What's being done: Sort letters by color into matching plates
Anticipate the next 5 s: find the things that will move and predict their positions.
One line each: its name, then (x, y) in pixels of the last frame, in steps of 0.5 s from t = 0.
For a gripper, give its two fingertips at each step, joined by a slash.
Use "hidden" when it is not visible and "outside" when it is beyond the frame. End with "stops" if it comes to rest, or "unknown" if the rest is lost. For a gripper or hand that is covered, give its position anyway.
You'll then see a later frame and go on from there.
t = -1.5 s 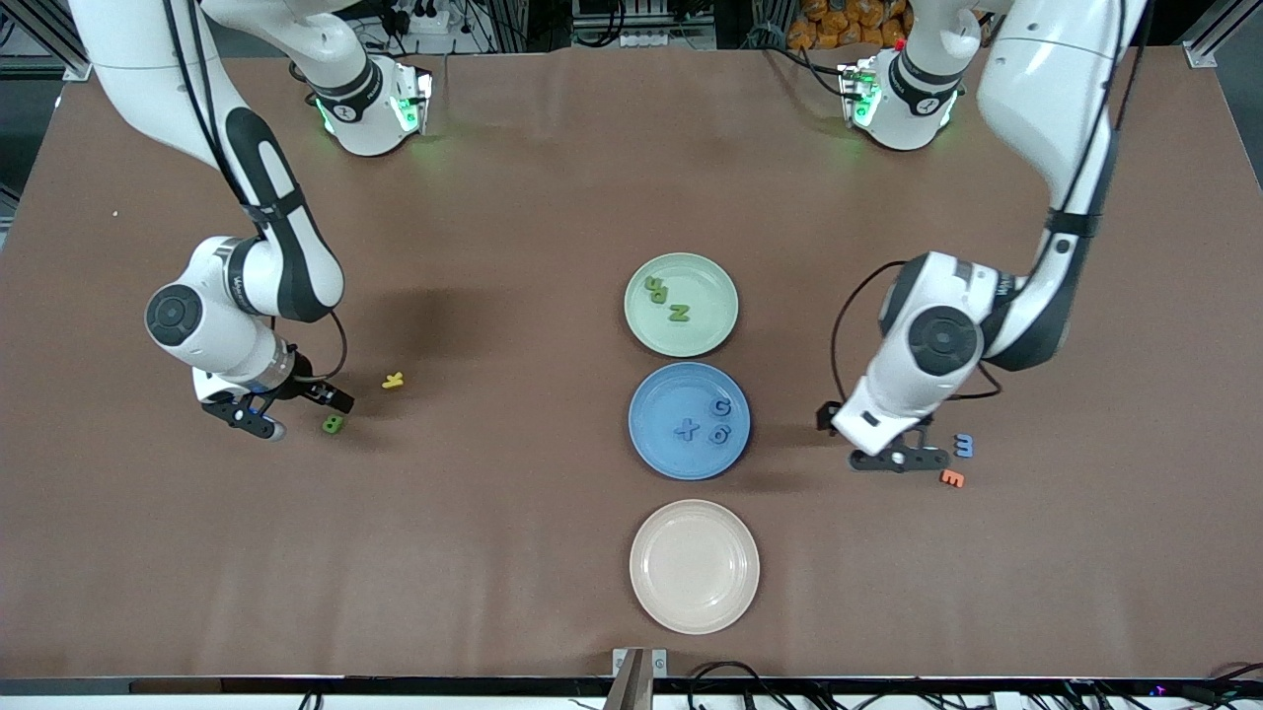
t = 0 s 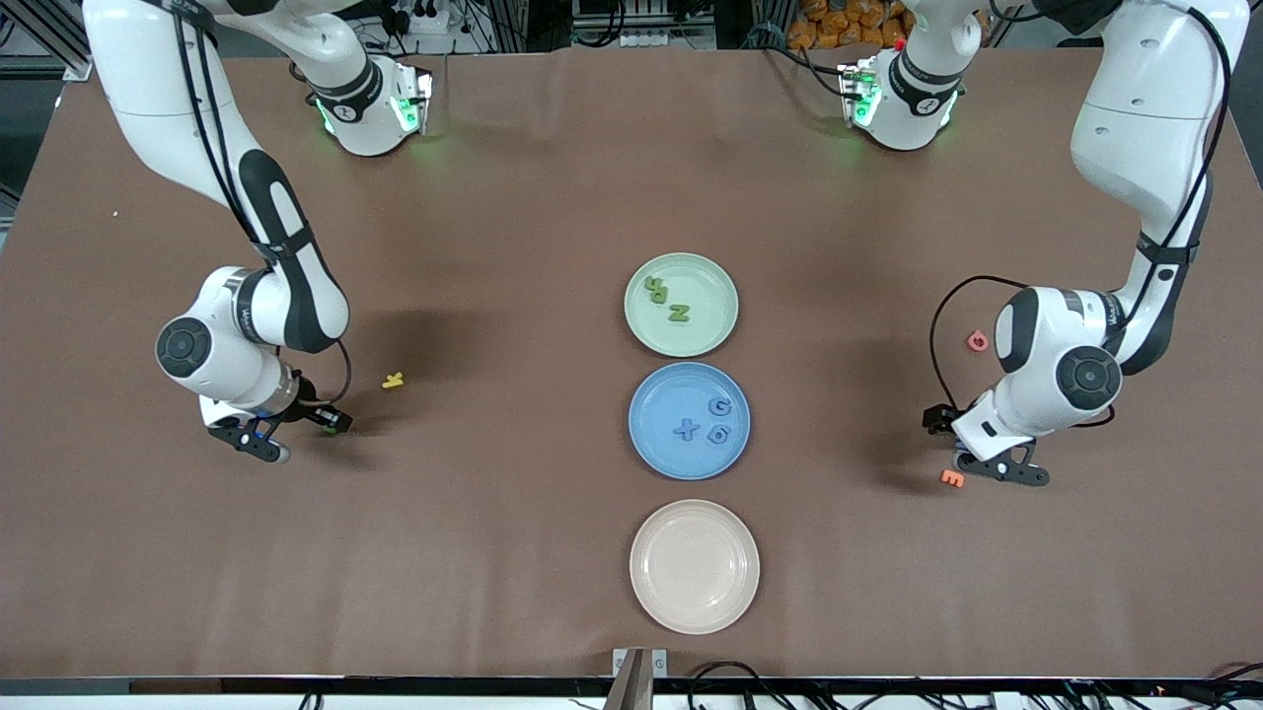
green letter B: (332, 422) (332, 422) (342, 417) (409, 392) (528, 348) (626, 308) hidden hidden hidden hidden (693, 288)
blue letter E: hidden (963, 446) (963, 446) (962, 447) (956, 450) (911, 451) (847, 444) (778, 433) (708, 423) (676, 438) (659, 448)
robot's left gripper: (933, 431)/(986, 441) (949, 439)/(1002, 448) (945, 439)/(995, 447) (955, 446)/(970, 448) (952, 450)/(967, 451) (908, 453)/(924, 453) (839, 443)/(854, 441) (760, 430)/(774, 426) (711, 426)/(726, 422) (677, 418)/(712, 408) (713, 433)/(767, 416)
robot's right gripper: (318, 413)/(346, 425) (325, 419)/(337, 424) (332, 416)/(344, 420) (407, 388)/(421, 390) (519, 346)/(534, 345) (603, 308)/(618, 308) (656, 293)/(671, 294) (675, 277)/(689, 278) (673, 274)/(694, 277) (651, 274)/(702, 282) (591, 303)/(646, 319)

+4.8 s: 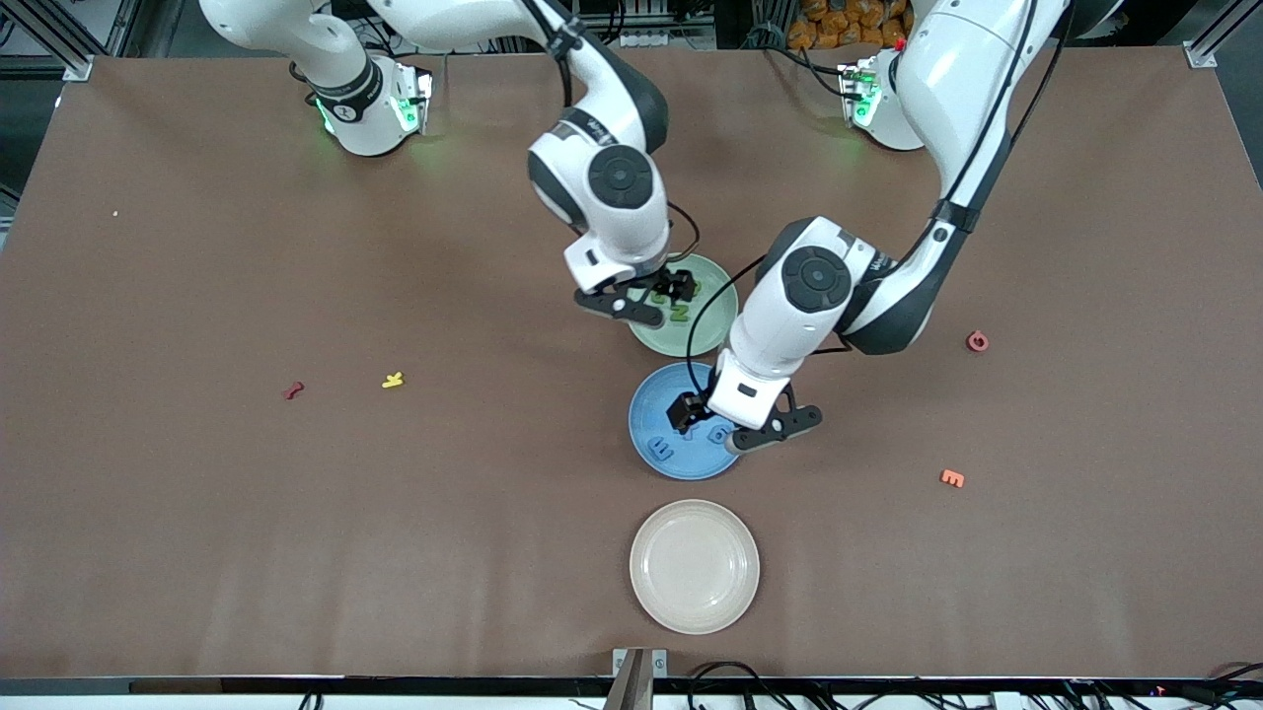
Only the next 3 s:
robot's left gripper: (682, 428)/(732, 412) (782, 428)/(839, 413) (843, 409)/(905, 395) (931, 344)/(998, 335) (1000, 309)/(1071, 295) (1076, 254)/(1158, 247) (1088, 222)/(1175, 221)
robot's right gripper: (621, 285)/(674, 298) (546, 315)/(603, 331) (452, 323)/(512, 338) (319, 336)/(383, 344) (230, 325)/(296, 326) (136, 310)/(211, 307) (87, 295)/(165, 291)

